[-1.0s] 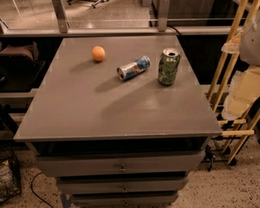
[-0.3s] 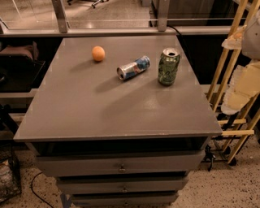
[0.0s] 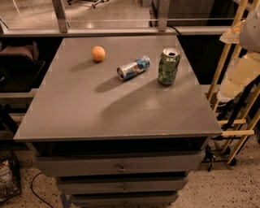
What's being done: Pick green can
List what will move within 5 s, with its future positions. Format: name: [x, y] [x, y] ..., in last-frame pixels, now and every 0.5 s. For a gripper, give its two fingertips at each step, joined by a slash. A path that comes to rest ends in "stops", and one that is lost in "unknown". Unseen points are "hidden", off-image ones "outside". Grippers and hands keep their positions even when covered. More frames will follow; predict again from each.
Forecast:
robot gripper: [222, 99]/[221, 39] [215, 96]/[218, 39] [198, 91]/[211, 42] [191, 86]/[208, 42] [185, 82]/[205, 41] [180, 80]/[199, 40] [175, 81]/[191, 40] [172, 81]/[186, 41] [171, 82]/[184, 41] [168, 83]/[179, 43] [165, 82]/[176, 45]

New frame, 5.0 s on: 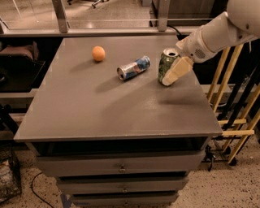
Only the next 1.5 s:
robot gripper: [165, 82]/[176, 45] [163, 79]/[173, 48] [160, 75]/[169, 51] [158, 72]/[166, 53]

